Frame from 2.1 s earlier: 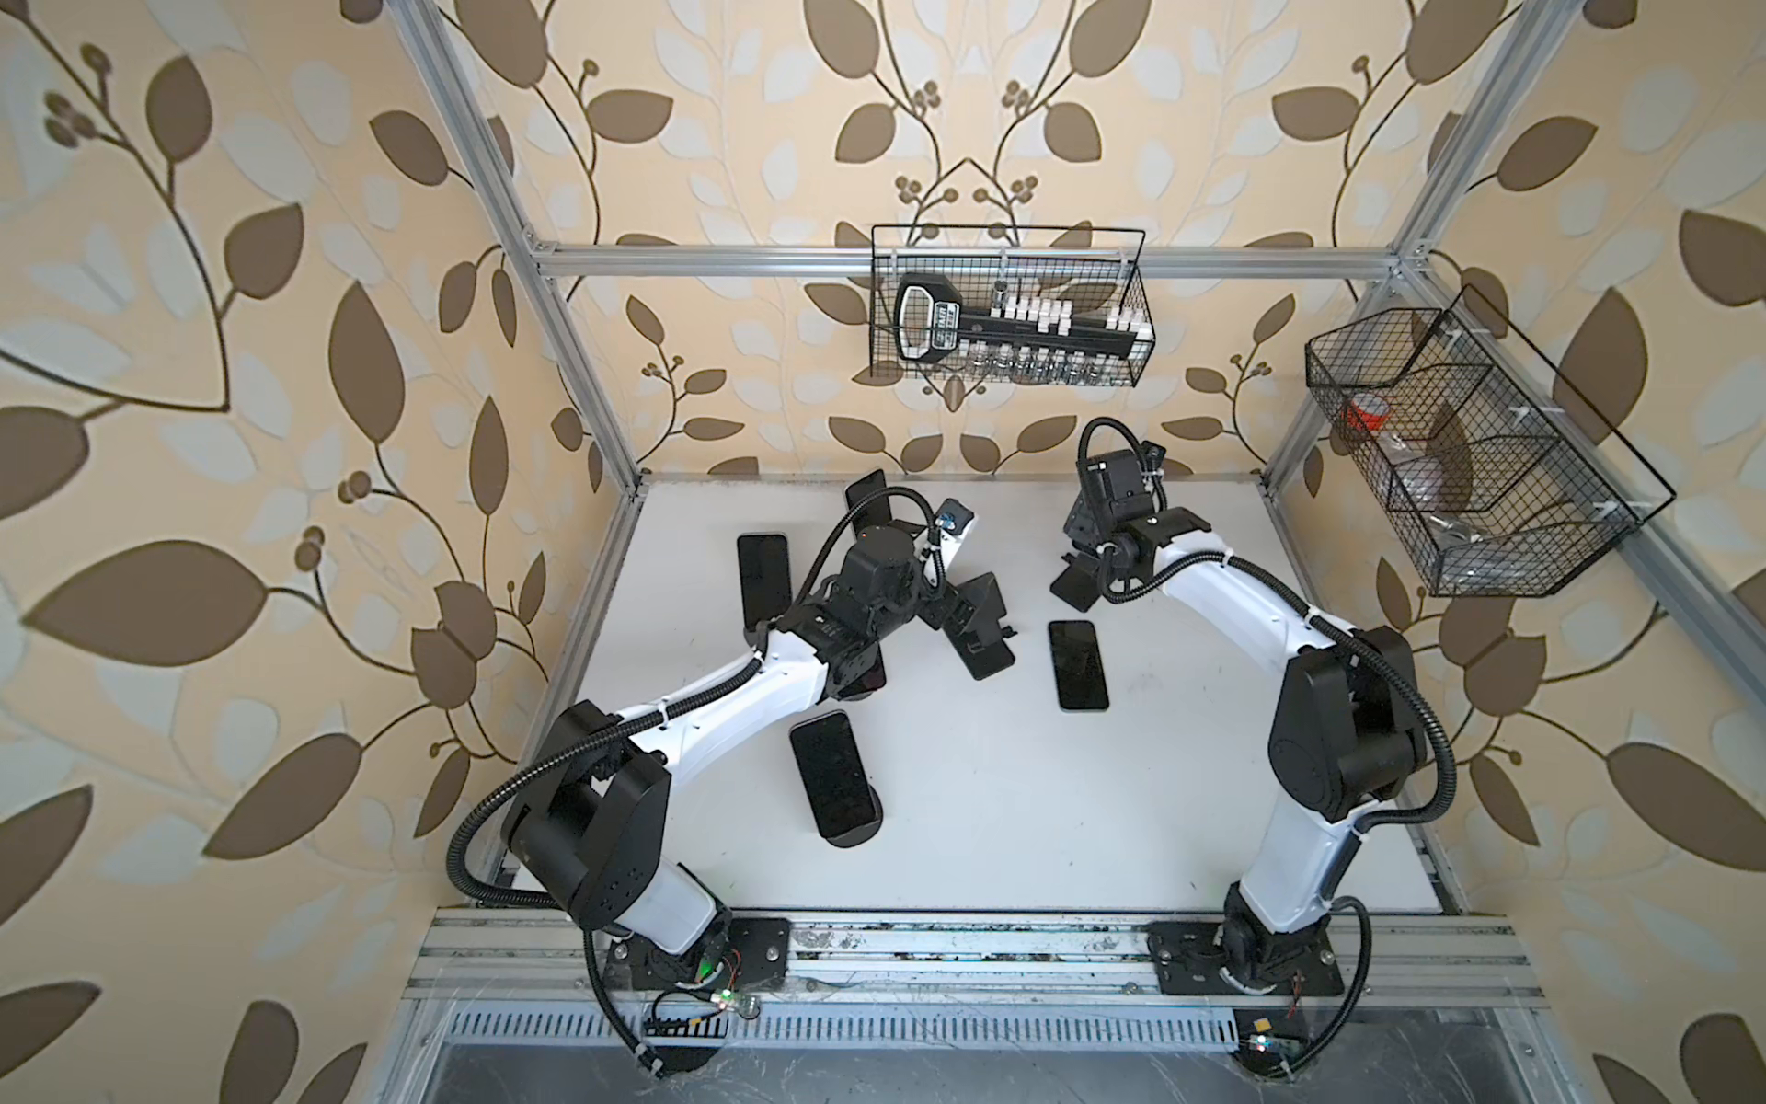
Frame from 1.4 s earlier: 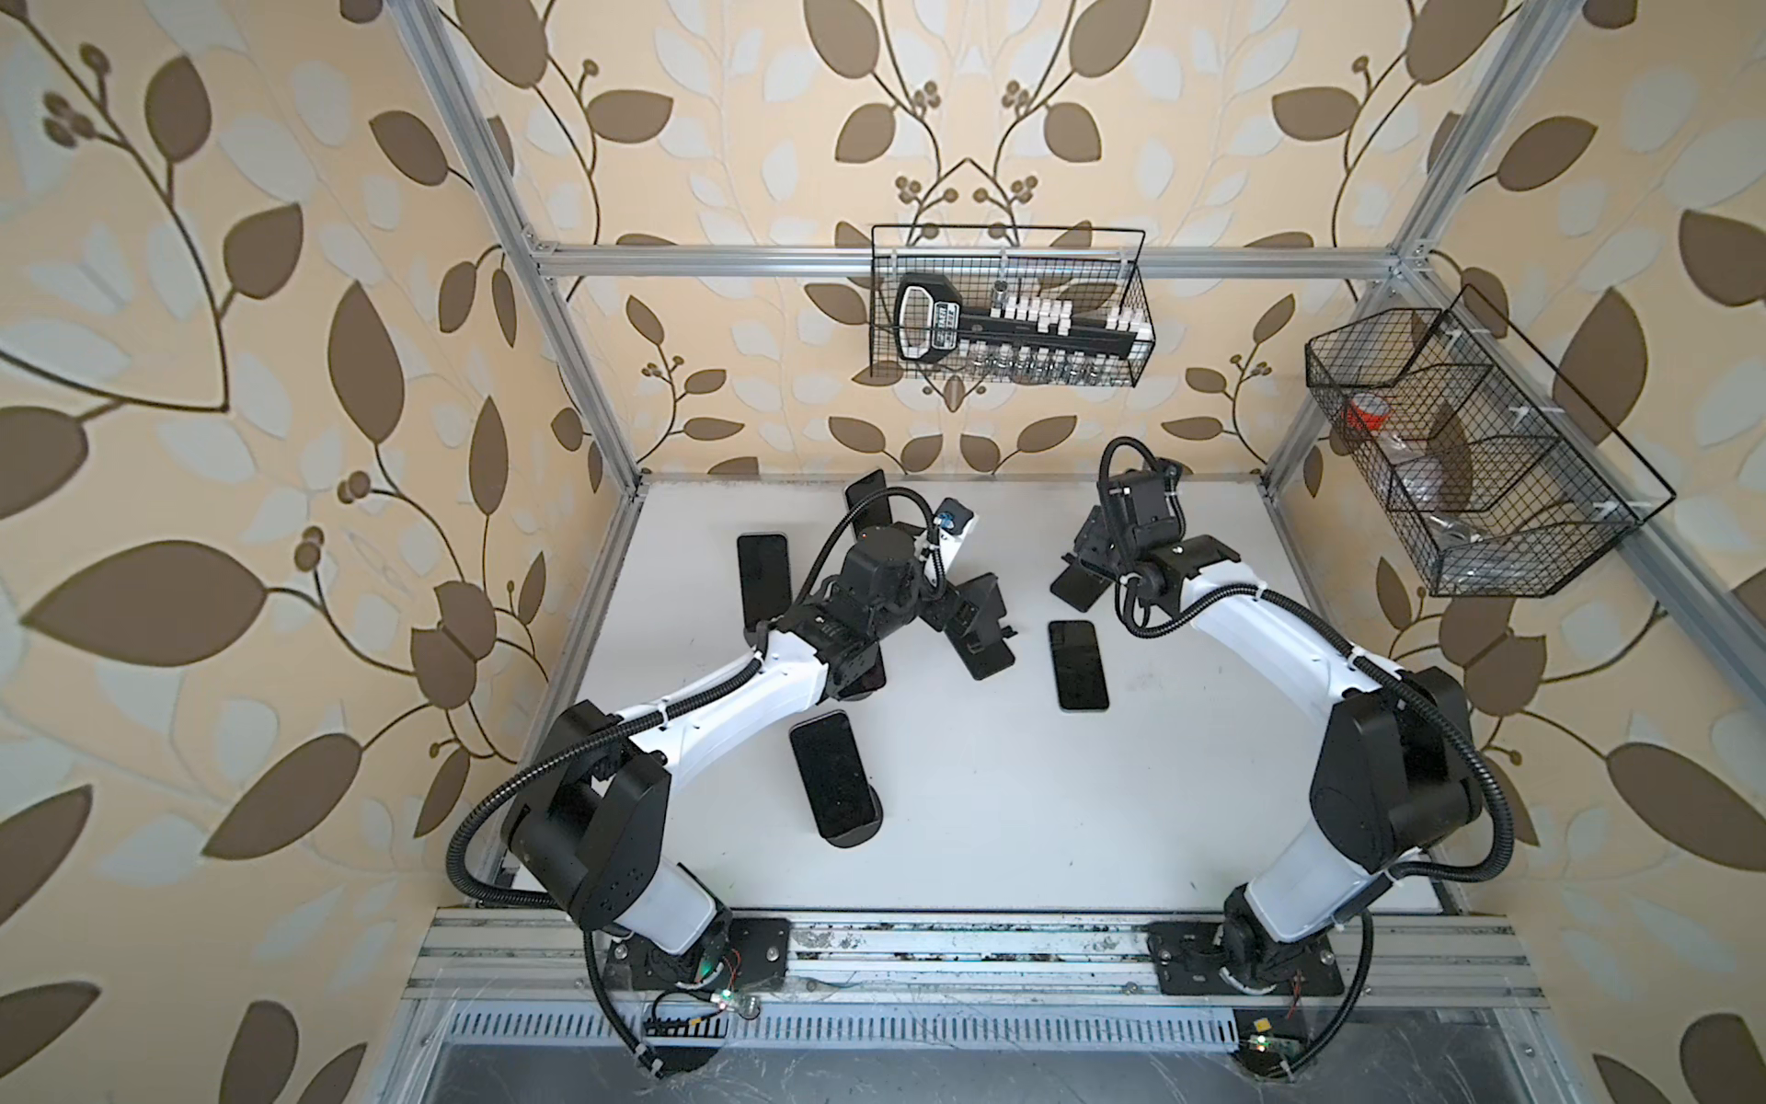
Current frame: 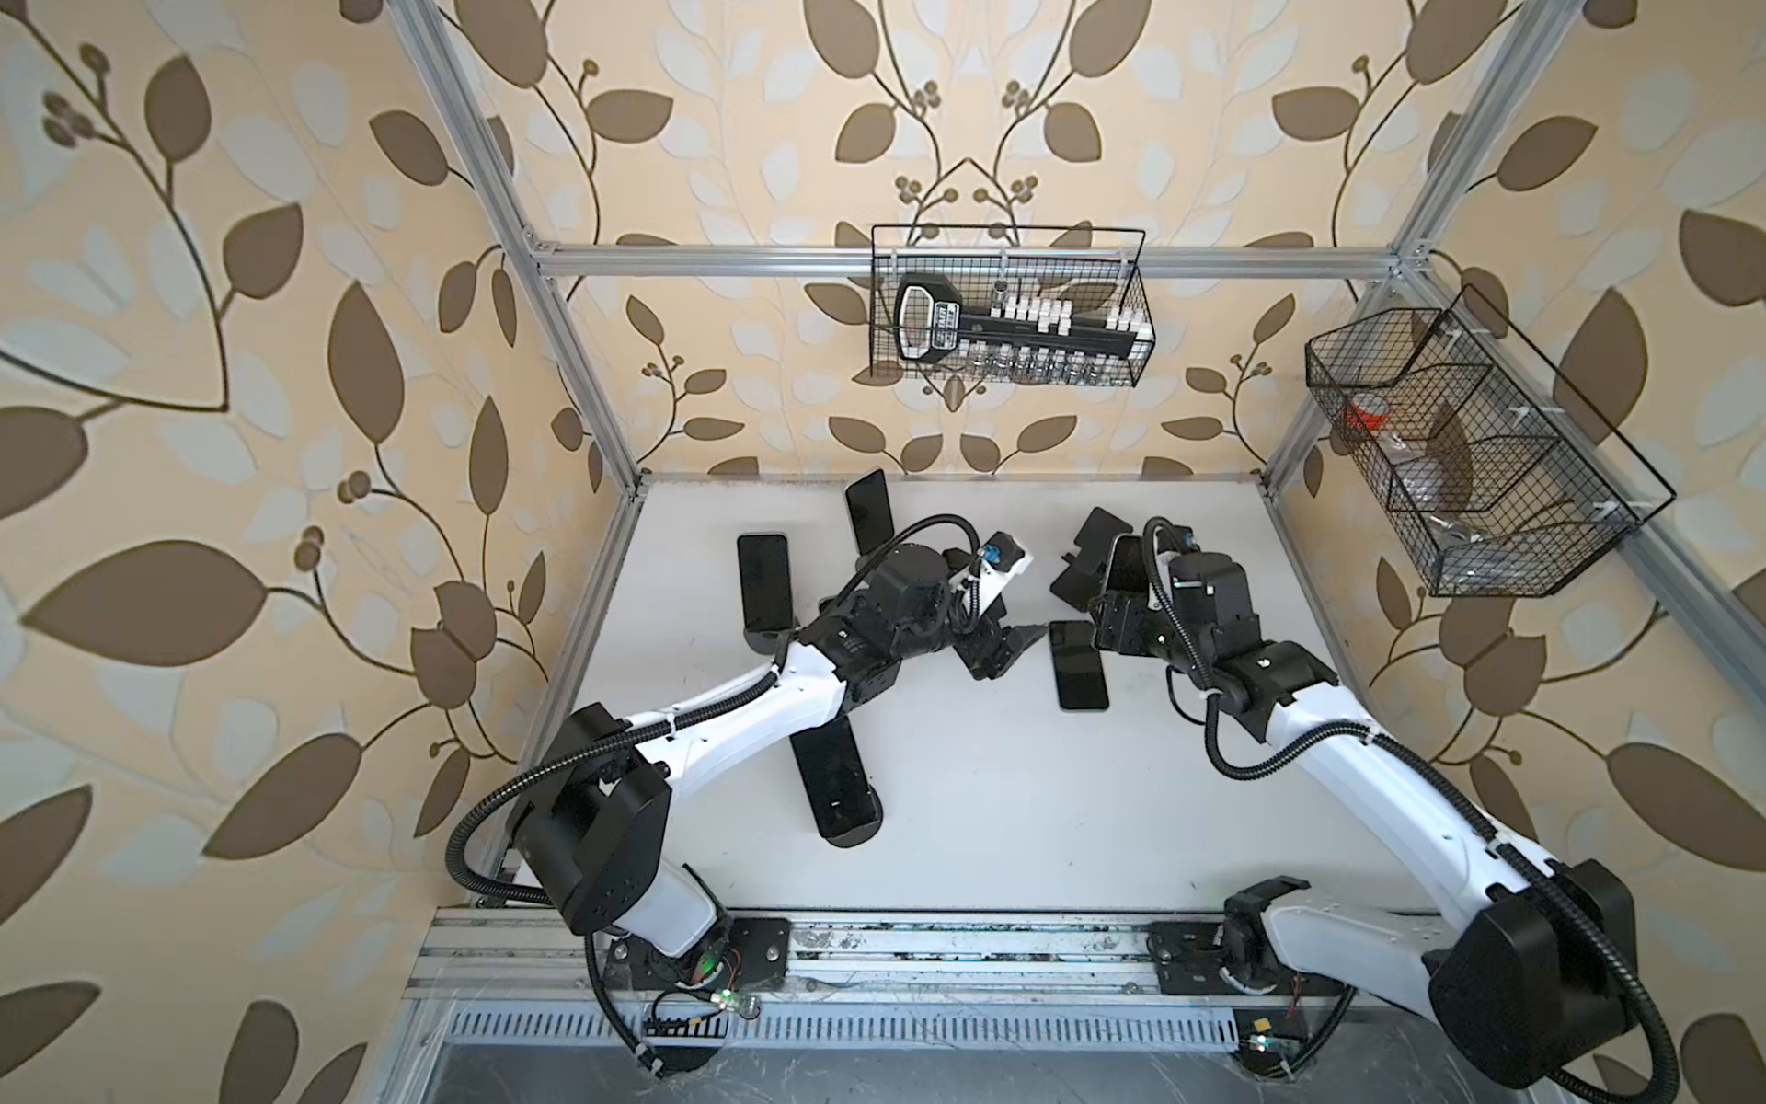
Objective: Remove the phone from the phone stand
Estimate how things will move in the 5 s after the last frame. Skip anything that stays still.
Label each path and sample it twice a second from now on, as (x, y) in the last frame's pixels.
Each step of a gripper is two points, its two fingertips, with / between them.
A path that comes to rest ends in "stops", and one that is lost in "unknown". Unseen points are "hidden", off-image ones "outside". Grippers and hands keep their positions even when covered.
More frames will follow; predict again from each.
black smartphone: (1123, 580) (1146, 606) (1152, 624) (1151, 640) (1153, 650) (1153, 655) stops
robot's left gripper: (998, 571)/(1045, 630) (1026, 592)/(1069, 659) (1026, 592)/(1070, 659) (1023, 589)/(1068, 656) (1022, 588)/(1067, 655) (1020, 586)/(1065, 654) (1021, 589)/(1065, 656) (1026, 593)/(1070, 662) (1033, 599)/(1076, 669) stops
robot's right gripper: (1093, 605)/(1142, 609) (1115, 626)/(1166, 625) (1128, 640)/(1180, 637) (1124, 656)/(1175, 655) (1125, 664)/(1176, 664) (1125, 669)/(1176, 671) (1127, 674)/(1177, 675) (1122, 679)/(1173, 677) stops

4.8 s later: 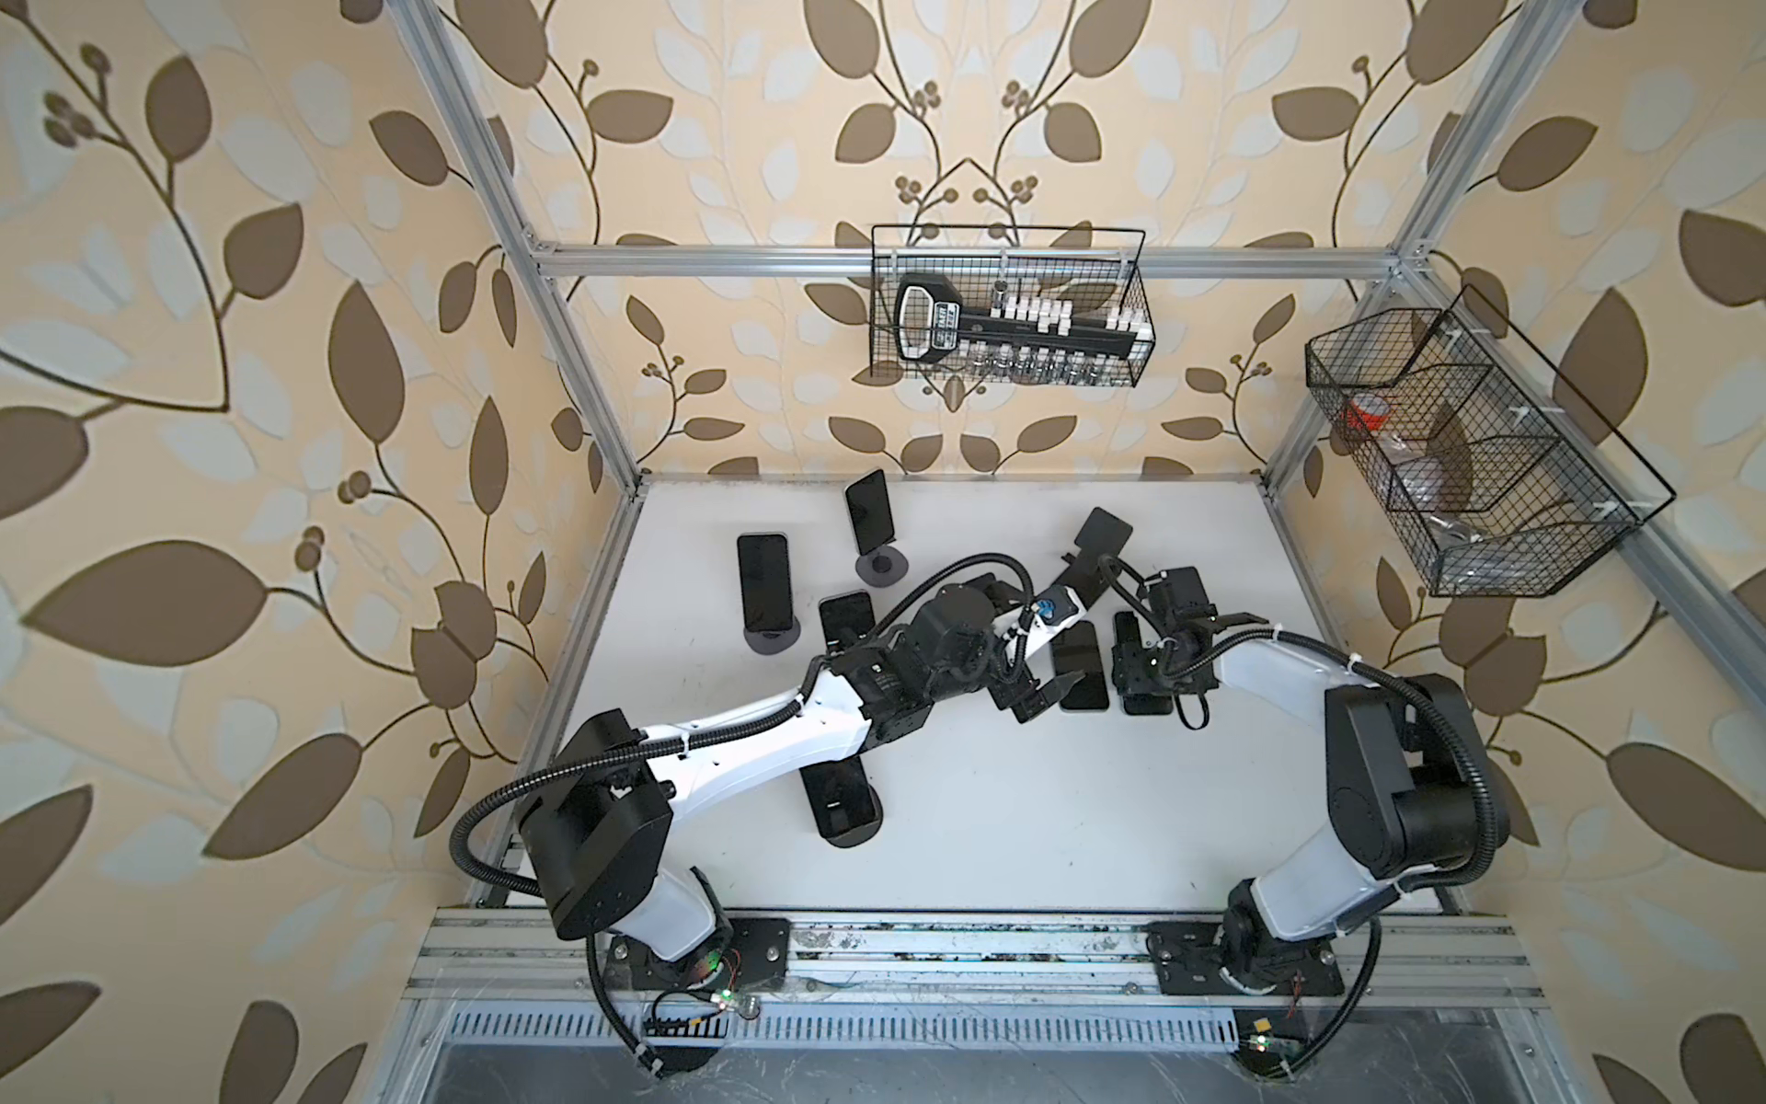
robot's left gripper: (1037, 603)/(1078, 674) (1037, 602)/(1078, 674) (1037, 602)/(1078, 674) (1034, 599)/(1075, 671) (1034, 599)/(1074, 671) (1032, 599)/(1073, 670) (1027, 596)/(1069, 667) (1025, 593)/(1069, 663) (1019, 590)/(1064, 659) (972, 555)/(1033, 625) (851, 555)/(931, 605)
robot's right gripper: (1116, 678)/(1163, 677) (1113, 675)/(1160, 675) (1110, 675)/(1156, 675) (1108, 675)/(1156, 676) (1105, 674)/(1157, 676) (1111, 663)/(1162, 665) (1112, 596)/(1161, 601) (1073, 572)/(1119, 574) (1030, 552)/(1075, 550) (1021, 536)/(1067, 532) (949, 538)/(992, 526)

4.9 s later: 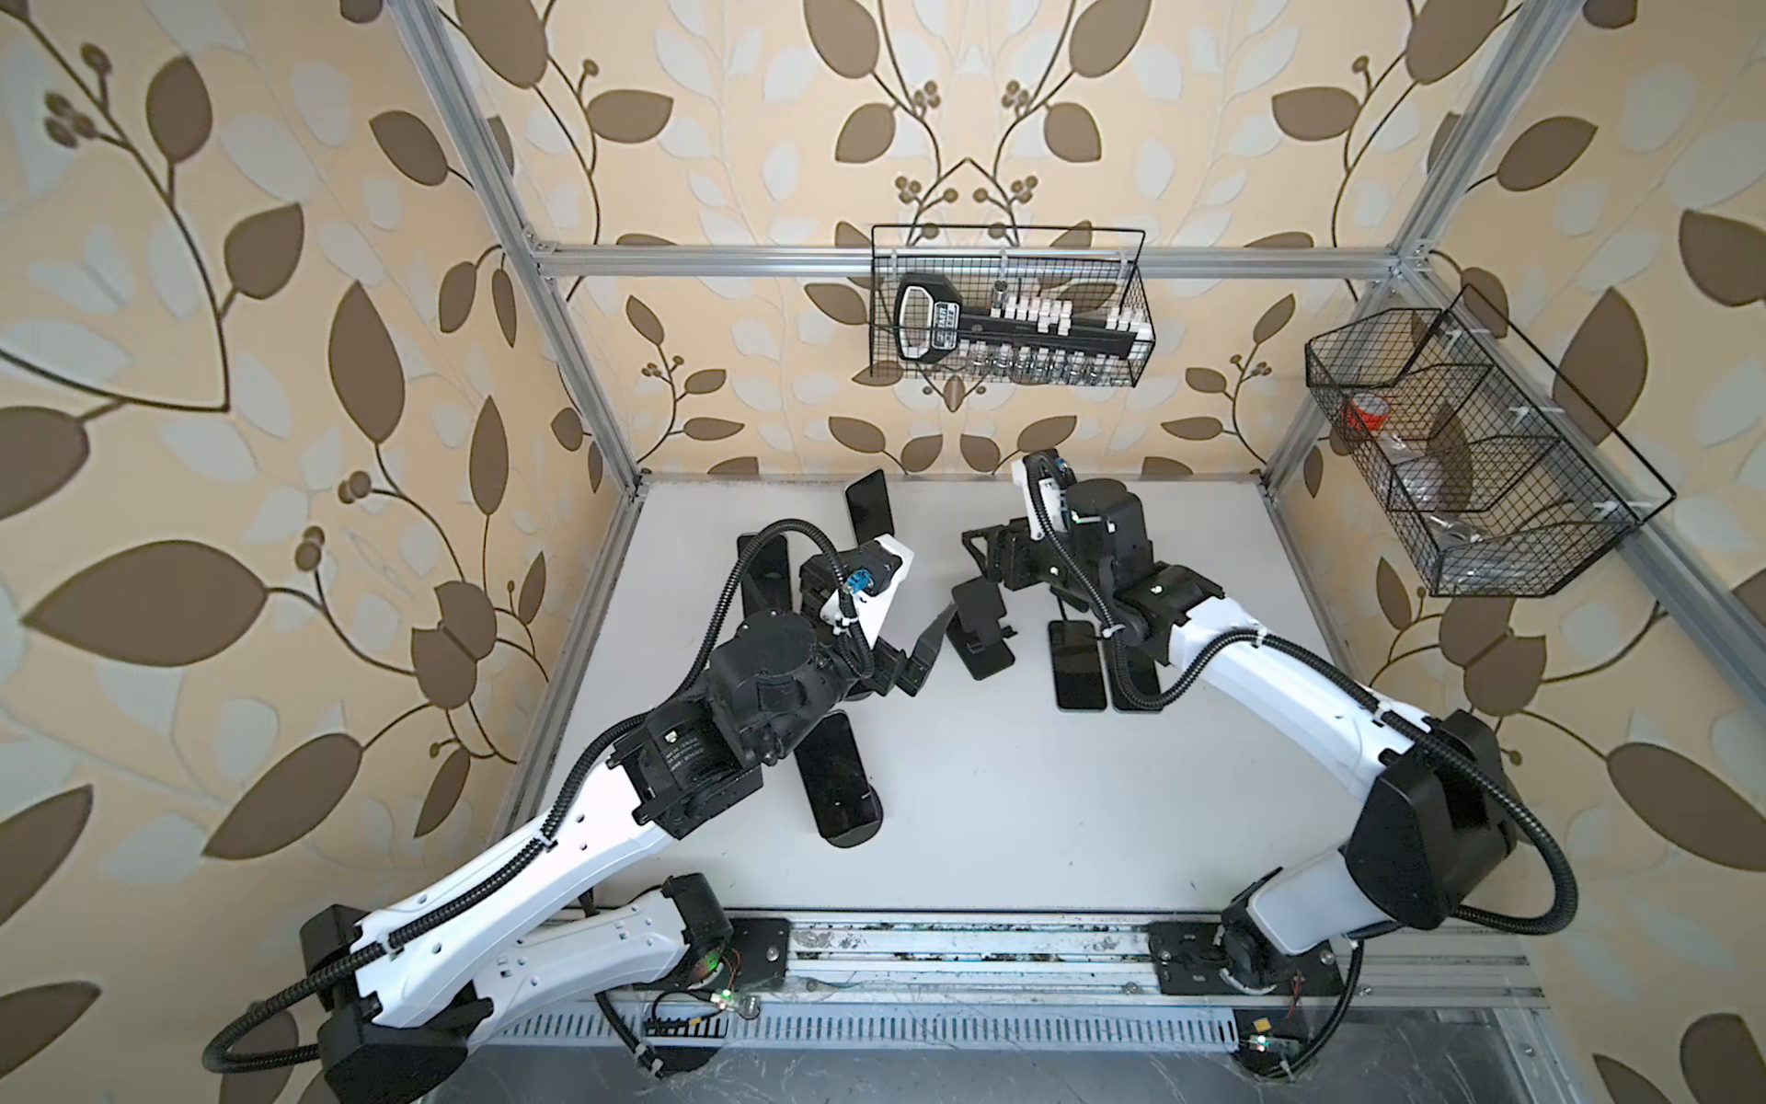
robot's left gripper: (872, 551)/(950, 606) (785, 563)/(868, 590) (754, 556)/(831, 565) (774, 546)/(844, 551) (781, 541)/(851, 549) (770, 544)/(841, 550) stops
robot's right gripper: (965, 537)/(1009, 526) (913, 536)/(955, 519) (883, 535)/(925, 519) (859, 521)/(910, 500) (849, 528)/(897, 504) (847, 528)/(894, 500) (843, 521)/(891, 493) stops

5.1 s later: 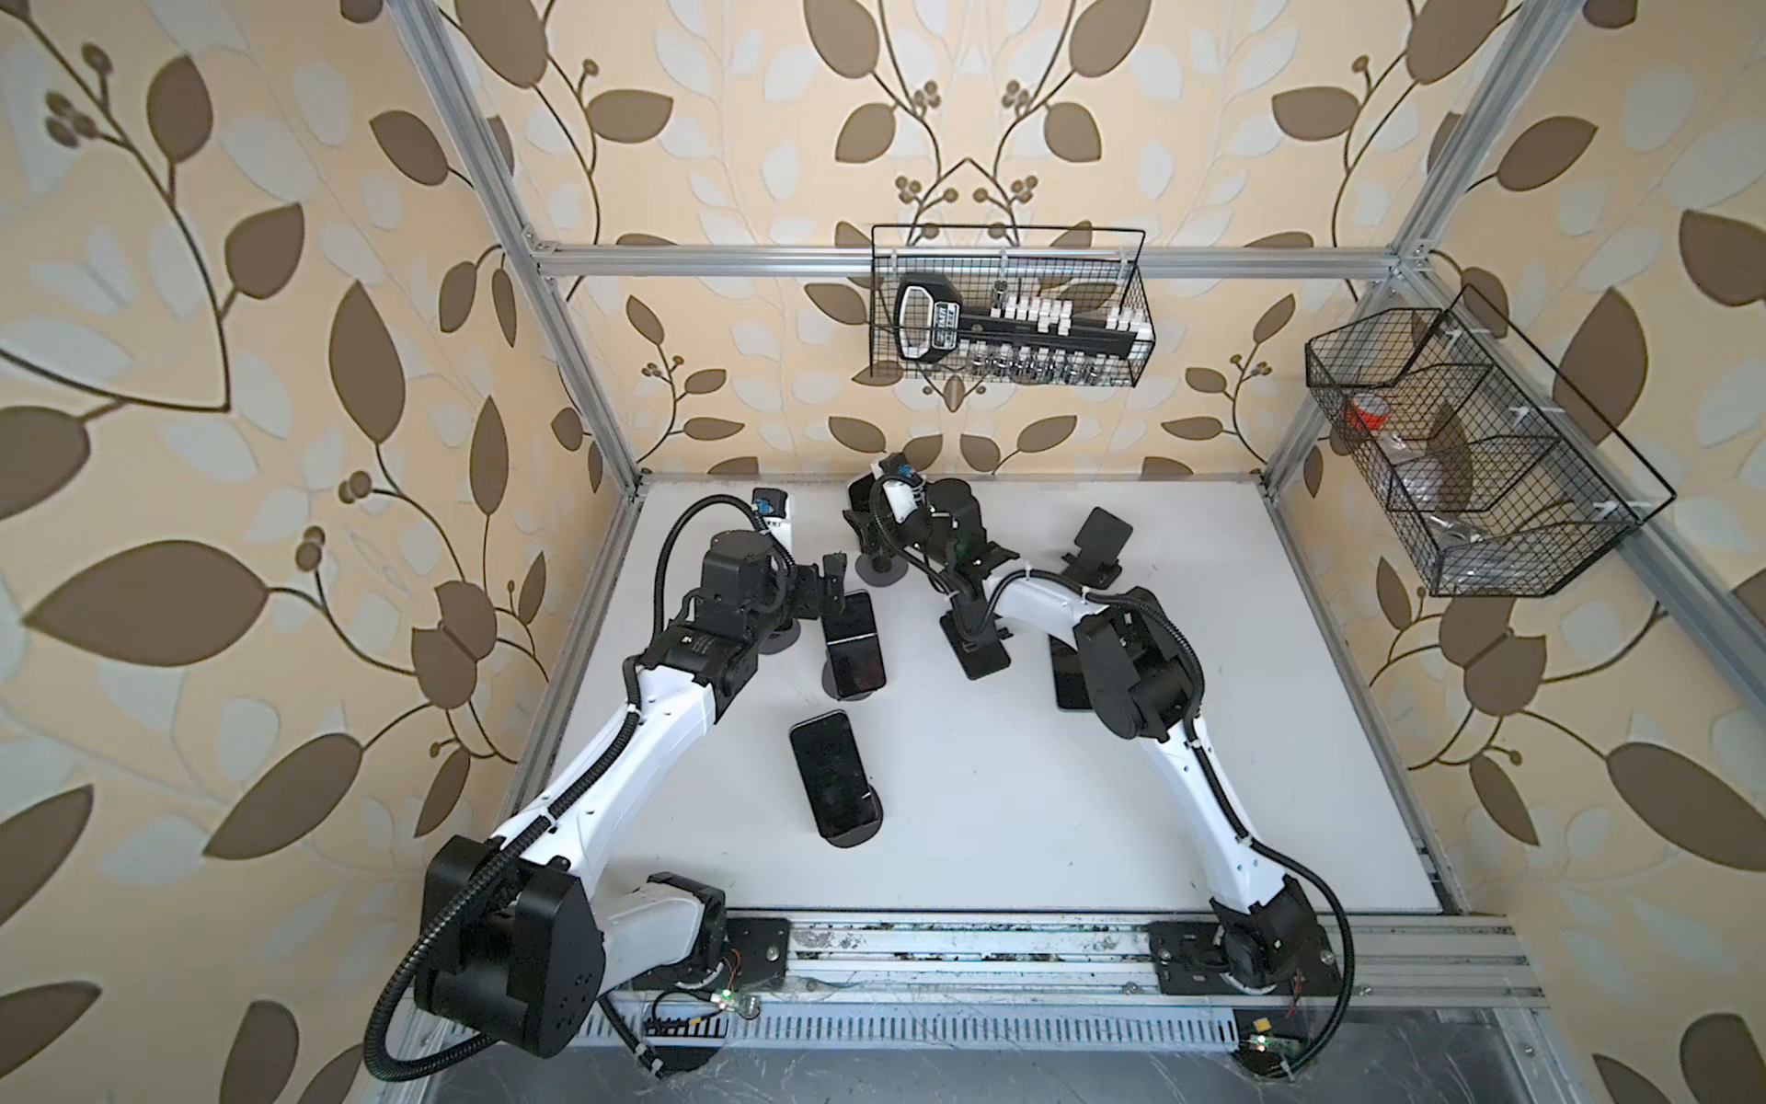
black smartphone: (869, 511) (869, 511) (869, 511) (869, 509) (869, 508) (870, 502) (878, 489) (891, 475) (912, 490) (936, 500) (979, 513)
robot's right gripper: (847, 510)/(885, 483) (847, 512)/(882, 486) (848, 513)/(881, 487) (849, 514)/(882, 487) (846, 508)/(879, 481) (847, 510)/(879, 484) (846, 478)/(880, 451) (860, 473)/(895, 449) (875, 485)/(912, 457) (899, 503)/(937, 475) (934, 517)/(974, 488)

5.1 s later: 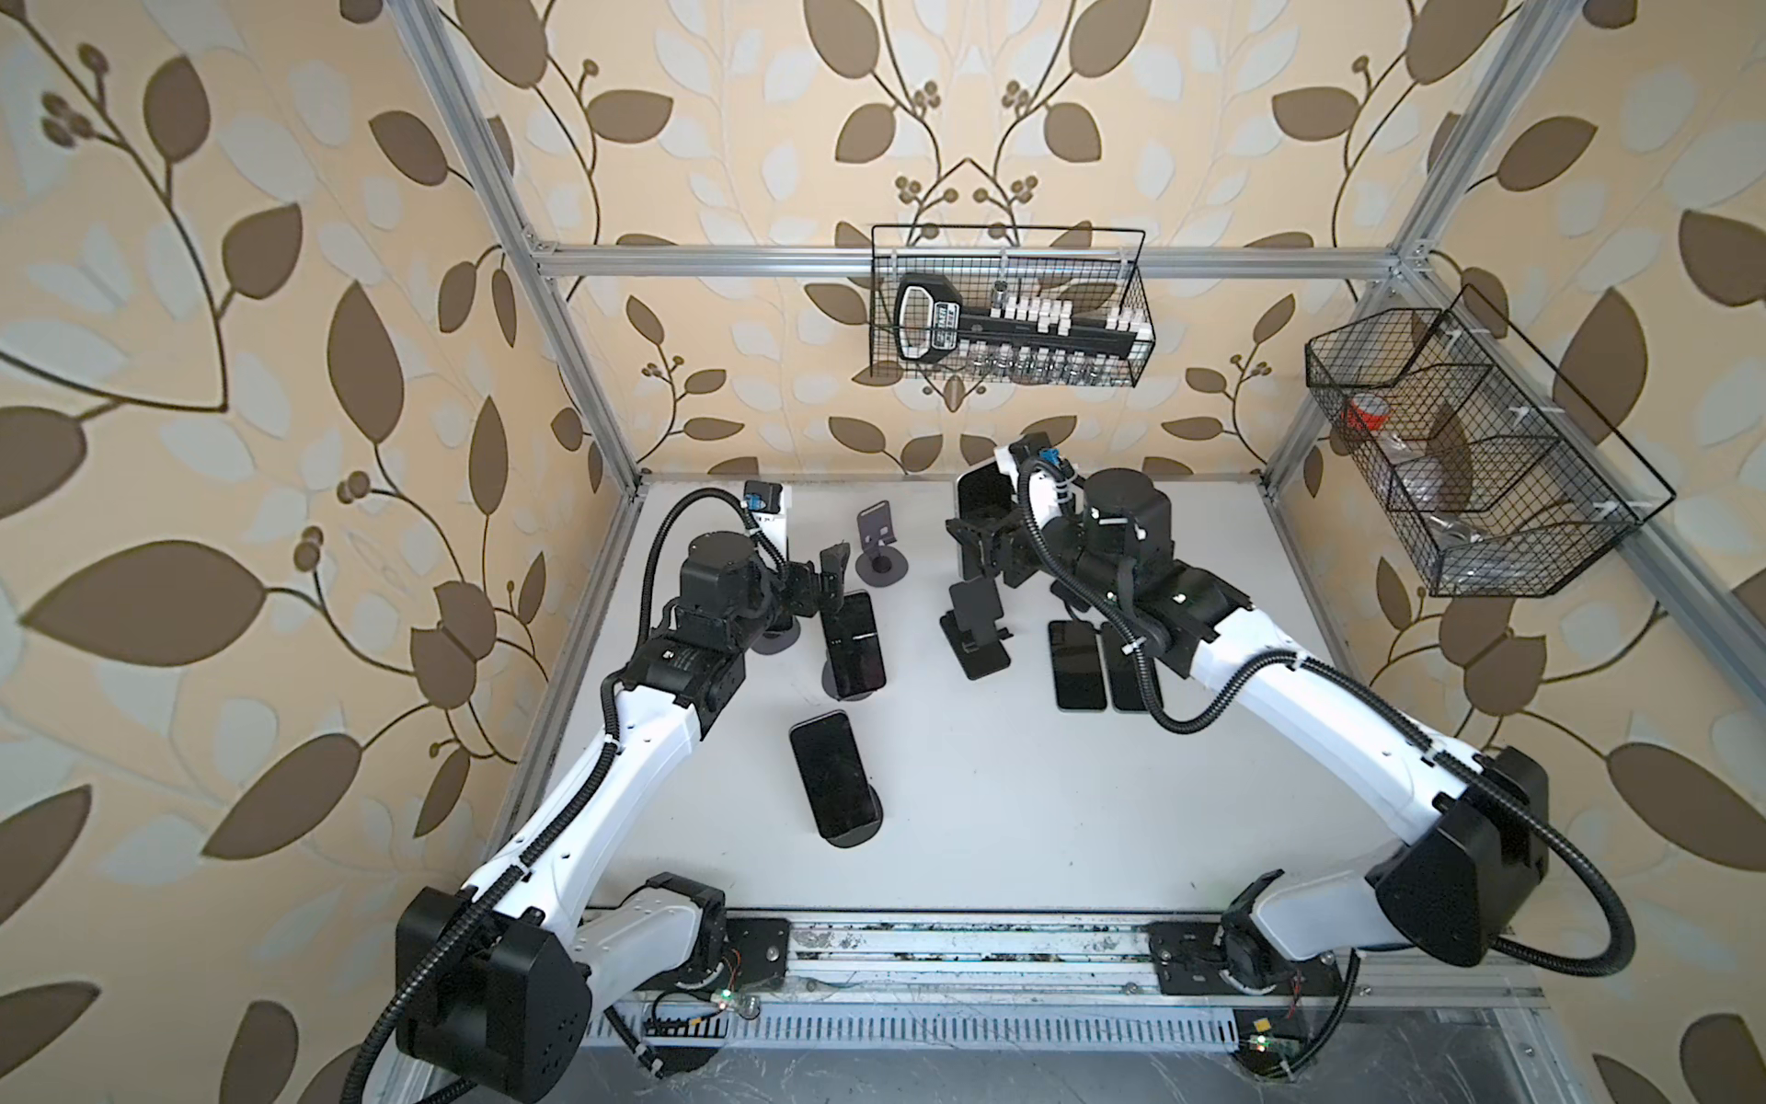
black smartphone: (988, 516) (1087, 546) (1135, 572) (1167, 606) (1192, 637) (1209, 649) (1200, 660) stops
robot's left gripper: (774, 538)/(846, 548) (839, 537)/(902, 557) (943, 557)/(997, 589) (1014, 593)/(1058, 638) (1033, 626)/(1075, 680) (1026, 624)/(1071, 679) stops
robot's right gripper: (951, 522)/(992, 494) (1053, 544)/(1098, 531) (1106, 562)/(1154, 557) (1129, 620)/(1178, 616) (1166, 631)/(1218, 631) (1181, 640)/(1231, 642) (1172, 652)/(1221, 655) (1167, 649)/(1215, 652) stops

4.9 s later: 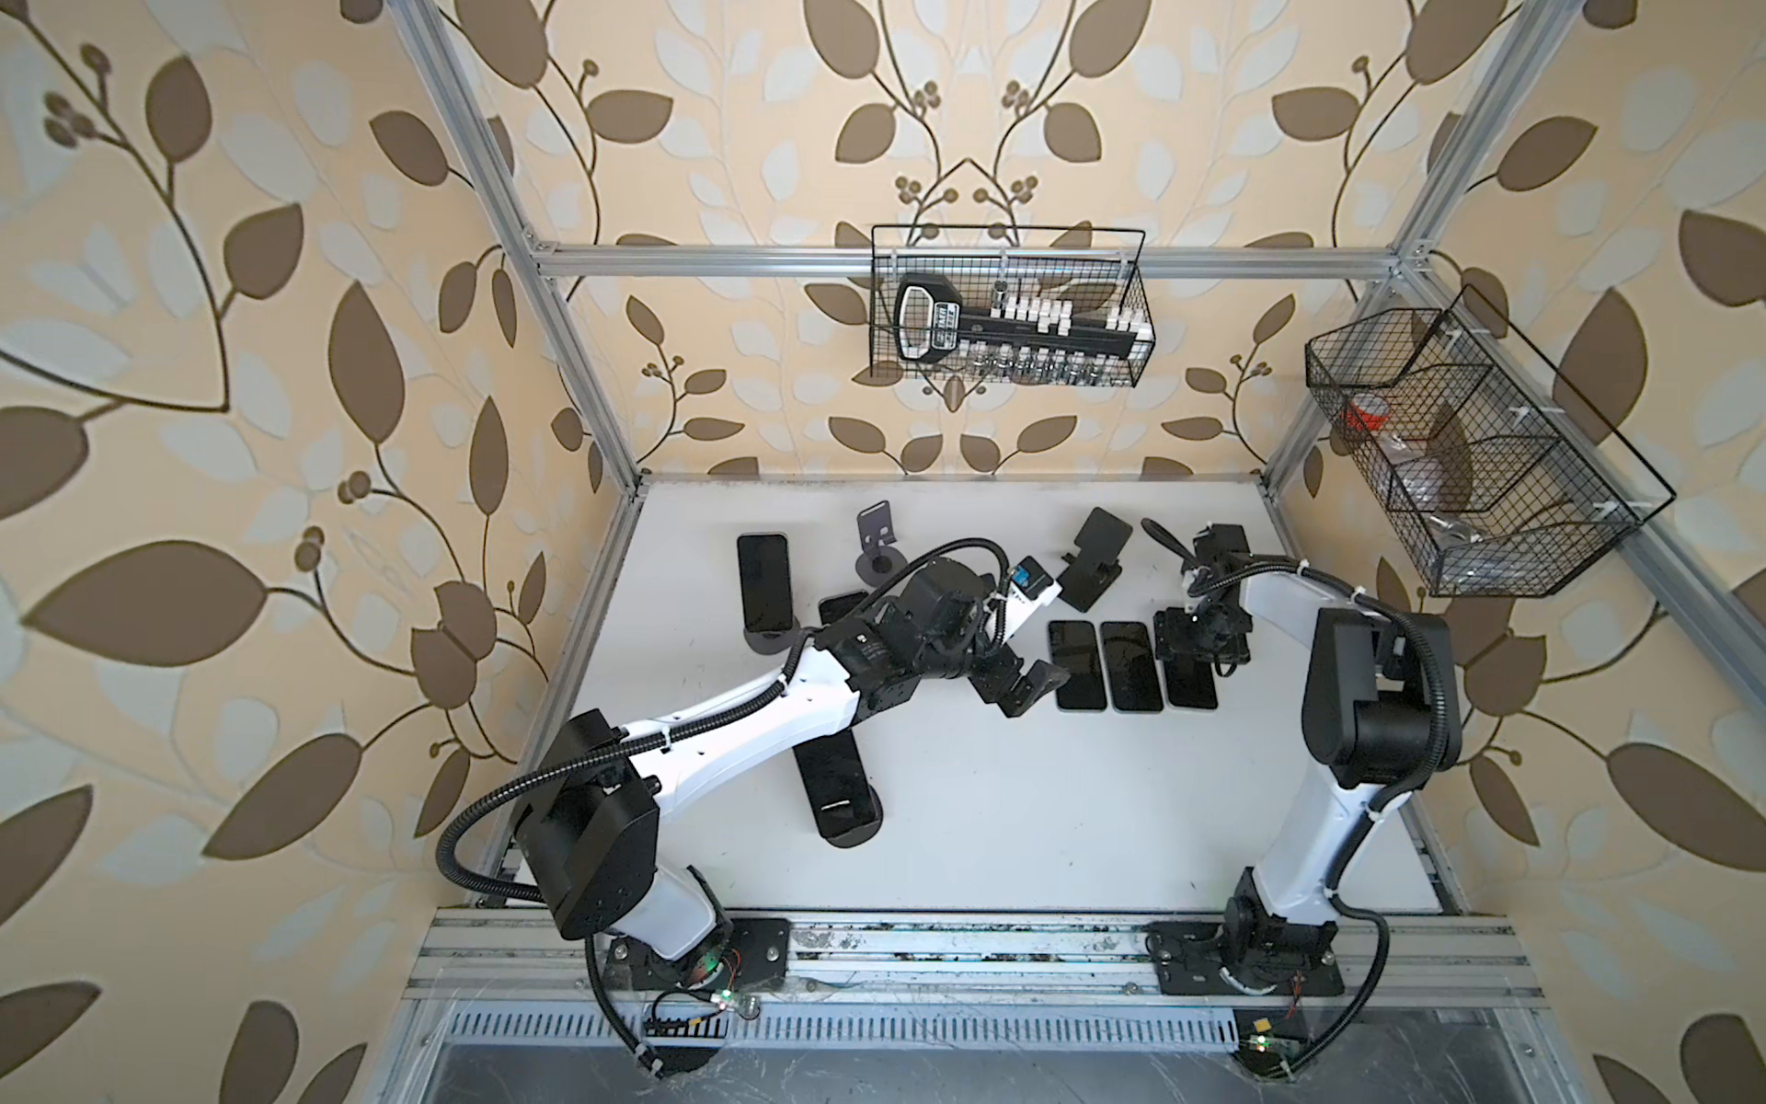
robot's left gripper: (1018, 618)/(1064, 676) (1018, 619)/(1065, 679) (1014, 614)/(1061, 675) (982, 589)/(1035, 653) (971, 575)/(1027, 637) (959, 570)/(1017, 631) (934, 557)/(995, 612) (876, 536)/(946, 577) (814, 568)/(891, 605) (747, 615)/(829, 643) (719, 618)/(803, 639)
robot's right gripper: (1158, 655)/(1209, 659) (1155, 655)/(1209, 659) (1162, 637)/(1219, 642) (1165, 590)/(1224, 595) (1149, 569)/(1207, 574) (1103, 519)/(1160, 521) (1018, 502)/(1077, 493) (978, 496)/(1037, 481) (921, 509)/(976, 488) (852, 547)/(906, 519) (812, 598)/(867, 561)

